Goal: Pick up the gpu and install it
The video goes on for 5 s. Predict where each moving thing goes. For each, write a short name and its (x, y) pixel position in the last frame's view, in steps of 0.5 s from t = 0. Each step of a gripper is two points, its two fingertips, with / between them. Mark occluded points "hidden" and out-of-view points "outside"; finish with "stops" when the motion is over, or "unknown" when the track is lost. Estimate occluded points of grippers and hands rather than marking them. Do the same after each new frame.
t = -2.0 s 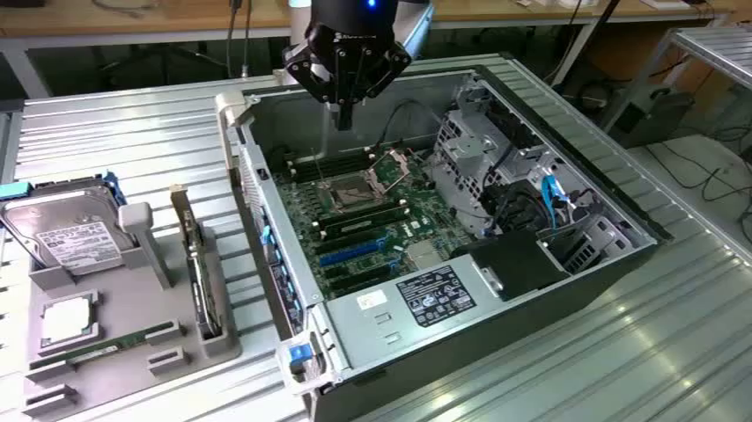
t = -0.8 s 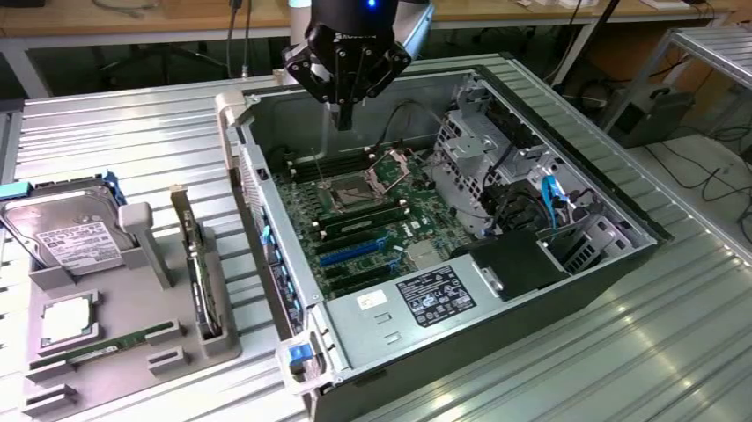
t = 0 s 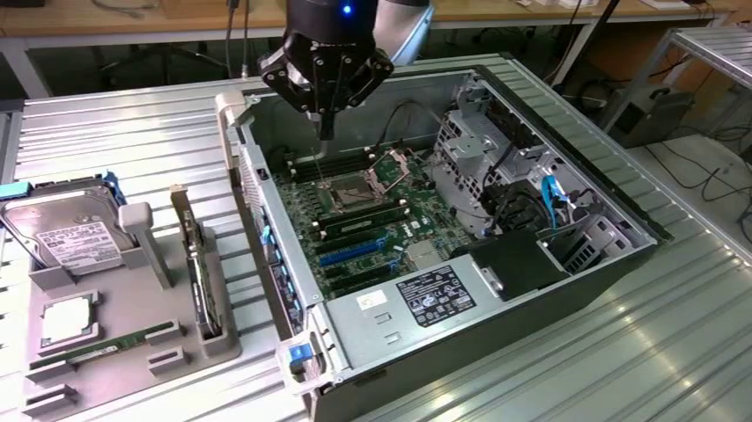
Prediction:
gripper: (328, 134)/(327, 134) (311, 142)/(310, 142) (287, 152)/(286, 152) (268, 161)/(267, 161) (248, 173)/(247, 173) (228, 185)/(228, 185) (206, 196)/(205, 196) (180, 208)/(179, 208) (172, 212)/(172, 212) stops

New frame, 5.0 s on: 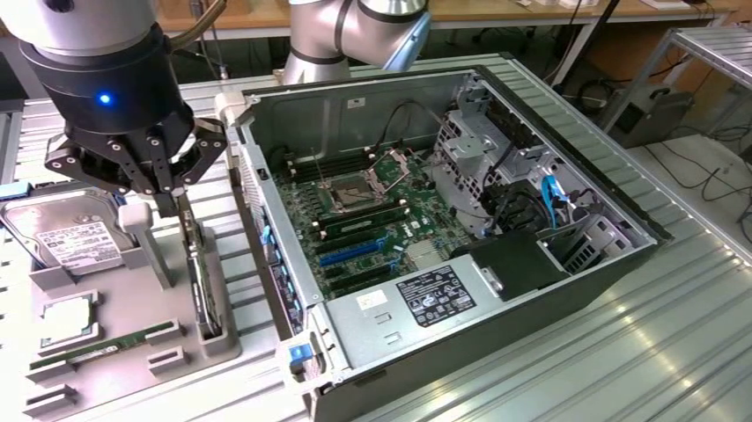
gripper: (172, 212)/(172, 212) (180, 211)/(164, 214) (191, 218)/(162, 224) (196, 229)/(168, 235) (199, 237)/(171, 242) (201, 245)/(174, 250) (203, 251)/(177, 257) (205, 256)/(179, 262) (208, 262)/(182, 268) (210, 268)/(185, 274) (212, 271)/(187, 277)

